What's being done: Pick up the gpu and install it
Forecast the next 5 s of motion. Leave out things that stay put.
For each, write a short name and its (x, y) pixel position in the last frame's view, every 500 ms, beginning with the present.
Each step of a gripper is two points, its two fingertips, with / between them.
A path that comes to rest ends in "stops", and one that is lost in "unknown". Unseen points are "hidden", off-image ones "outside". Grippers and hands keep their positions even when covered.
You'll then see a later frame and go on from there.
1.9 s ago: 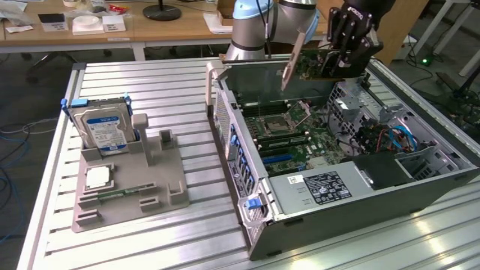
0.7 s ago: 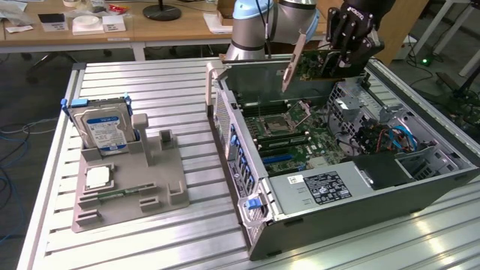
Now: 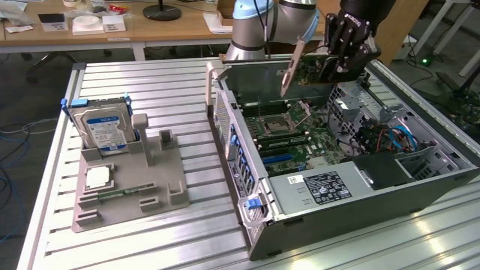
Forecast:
green graphics card with metal bracket: (322, 70) (321, 72) (320, 75) (319, 77) (315, 80) (312, 83) (309, 86) (305, 89) (303, 91) (300, 93) (295, 96)
gripper: (327, 74)/(332, 80) (326, 76)/(331, 82) (326, 79)/(330, 85) (325, 82)/(329, 88) (322, 85)/(326, 91) (320, 87)/(324, 93) (315, 90)/(318, 96) (312, 92)/(316, 98) (309, 95)/(313, 101) (308, 97)/(312, 103) (303, 100)/(307, 106)

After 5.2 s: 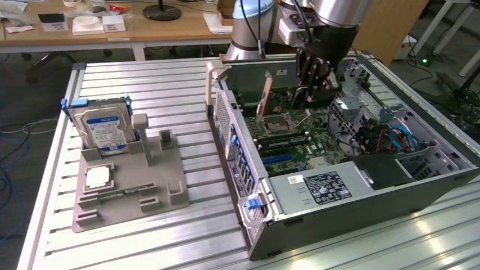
green graphics card with metal bracket: (293, 97) (292, 100) (291, 103) (289, 106) (288, 110) (288, 112) (287, 115) (286, 118) (285, 120) stops
gripper: (301, 101)/(304, 107) (300, 104)/(303, 110) (300, 107)/(303, 113) (297, 110)/(301, 116) (296, 113)/(300, 120) (297, 115)/(300, 122) (296, 119)/(299, 125) (295, 121)/(298, 128) (294, 123)/(297, 129) stops

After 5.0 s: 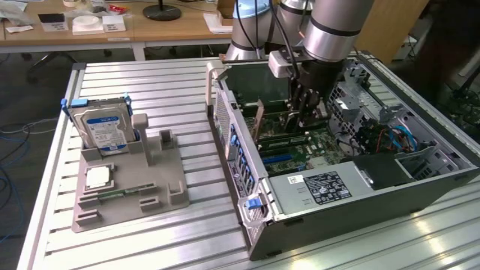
green graphics card with metal bracket: (284, 121) (283, 124) (283, 127) (282, 129) (281, 130) (281, 132) (280, 133) (279, 135) (279, 137) (278, 140) (277, 142)
gripper: (293, 125)/(297, 131) (293, 127)/(296, 133) (292, 130)/(295, 136) (291, 131)/(294, 138) (292, 134)/(295, 140) (291, 136)/(294, 142) (290, 137)/(293, 143) (289, 138)/(292, 145) (287, 141)/(291, 147) stops

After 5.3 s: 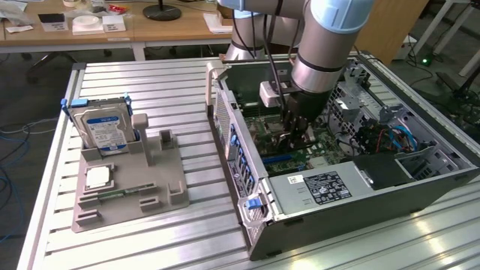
green graphics card with metal bracket: (277, 143) (276, 144) (275, 145) (273, 147) (272, 148) (272, 149) stops
gripper: (286, 144)/(289, 151) (284, 146)/(287, 152) (283, 147)/(286, 153) (282, 148)/(285, 154) (281, 148)/(284, 155) (280, 150)/(283, 156) stops

